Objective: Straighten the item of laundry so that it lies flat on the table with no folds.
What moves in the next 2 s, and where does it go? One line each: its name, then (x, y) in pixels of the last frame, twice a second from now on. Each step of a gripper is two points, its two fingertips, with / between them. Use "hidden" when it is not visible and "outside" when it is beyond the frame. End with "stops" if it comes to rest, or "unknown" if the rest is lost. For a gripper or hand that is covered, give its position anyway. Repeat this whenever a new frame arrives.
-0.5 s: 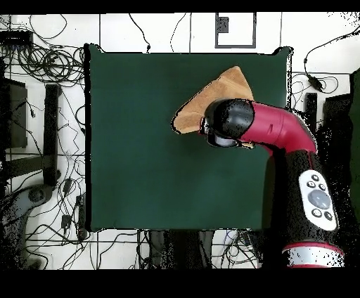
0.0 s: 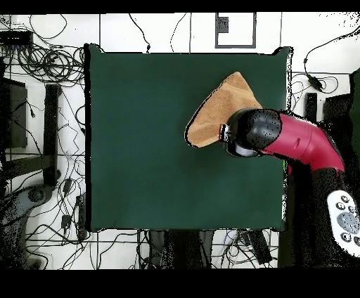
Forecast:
tan cloth: (229, 119) (233, 127) (231, 134) (227, 143) (225, 152)
gripper: (233, 137)/(235, 137) (239, 145)/(240, 145) (234, 154)/(235, 154) (228, 163)/(230, 164) (227, 172)/(229, 172)

